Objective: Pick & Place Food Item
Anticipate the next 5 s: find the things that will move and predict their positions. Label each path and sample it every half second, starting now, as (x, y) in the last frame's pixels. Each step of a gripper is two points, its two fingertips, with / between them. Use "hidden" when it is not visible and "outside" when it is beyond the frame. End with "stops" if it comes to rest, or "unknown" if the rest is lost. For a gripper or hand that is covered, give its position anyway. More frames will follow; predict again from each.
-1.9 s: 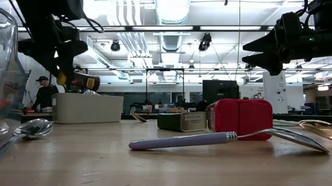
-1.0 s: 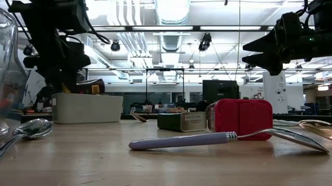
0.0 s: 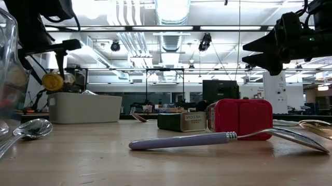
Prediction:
spice jar with yellow cap: (59, 81) (65, 81) (69, 86) (70, 89) (70, 92) (70, 95) stops
robot's left gripper: (44, 83)/(62, 79) (53, 82)/(68, 77) (63, 87)/(76, 83) (67, 94)/(80, 90) (64, 96)/(80, 90) (62, 94)/(82, 88) (71, 78)/(93, 71) (108, 63)/(121, 55) (144, 40)/(136, 31) (171, 57)/(157, 51) (185, 89)/(169, 88)

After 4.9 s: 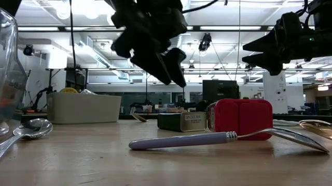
green spice tin: (182, 121) (183, 121) (176, 121) (156, 120) (136, 120) (134, 120) (134, 120) (134, 120) (134, 115) (133, 114) (131, 114)
robot's left gripper: (184, 85)/(169, 83) (187, 104)/(168, 106) (183, 115)/(169, 118) (159, 121)/(157, 123) (138, 115)/(148, 114) (145, 95)/(148, 91) (145, 109)/(131, 112) (147, 110)/(135, 113) (146, 114)/(134, 117) (141, 121)/(129, 125) (140, 122)/(132, 124)

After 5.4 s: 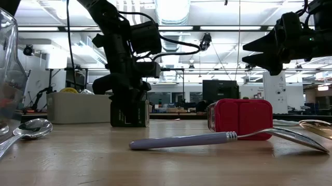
green spice tin: (130, 114) (130, 92) (126, 72) (108, 62) (104, 78) (99, 89) (98, 94) (99, 97) stops
robot's left gripper: (140, 121)/(136, 123) (141, 117)/(138, 118) (135, 75)/(136, 74) (114, 68)/(118, 67) (105, 86)/(109, 86) (103, 96)/(107, 96) (102, 98)/(106, 98) (101, 97)/(108, 97) (103, 95)/(110, 94) (110, 87)/(118, 85) (128, 72)/(133, 69)

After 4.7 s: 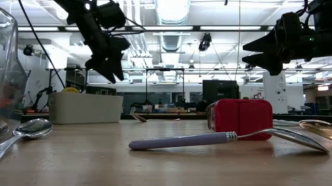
spice tin with red lid: (240, 119) (240, 119) (240, 119) (240, 119) (239, 119) (223, 119) (175, 118) (149, 117) (137, 116) stops
robot's left gripper: (115, 83)/(122, 80) (142, 60)/(145, 55) (173, 21)/(172, 11) (220, 62)/(228, 54) (228, 94)/(236, 93) (207, 109)/(213, 110) (160, 110)/(165, 112) (131, 105)/(140, 111) (121, 100)/(132, 106) (135, 76)/(148, 74) (127, 74)/(145, 68)

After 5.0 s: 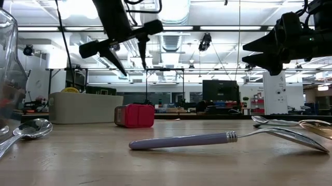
spice tin with red lid: (134, 116) (134, 116) (134, 116) (134, 116) (134, 116) (134, 116) (135, 116) (135, 113) (134, 98) (134, 83) (125, 56)
robot's left gripper: (127, 74)/(145, 68) (128, 76)/(152, 66) (124, 82)/(153, 70) (117, 95)/(147, 88) (121, 109)/(150, 101) (119, 118)/(149, 111) (117, 124)/(148, 118) (121, 123)/(145, 118) (122, 123)/(145, 118) (125, 104)/(148, 98) (125, 61)/(142, 55)

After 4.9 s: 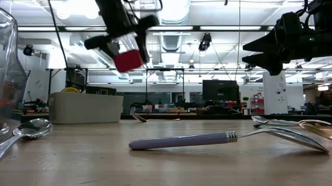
spice tin with red lid: (127, 60) (118, 40) (104, 54) (96, 74) (99, 84) (99, 84) (102, 89) (104, 92) (103, 91) stops
robot's left gripper: (126, 69)/(145, 63) (117, 47)/(126, 45) (102, 58)/(109, 60) (94, 79)/(100, 79) (96, 90)/(103, 90) (95, 90)/(103, 90) (94, 91)/(103, 90) (94, 91)/(104, 90) (94, 85)/(104, 83) (91, 89)/(102, 87) (91, 89)/(102, 88)

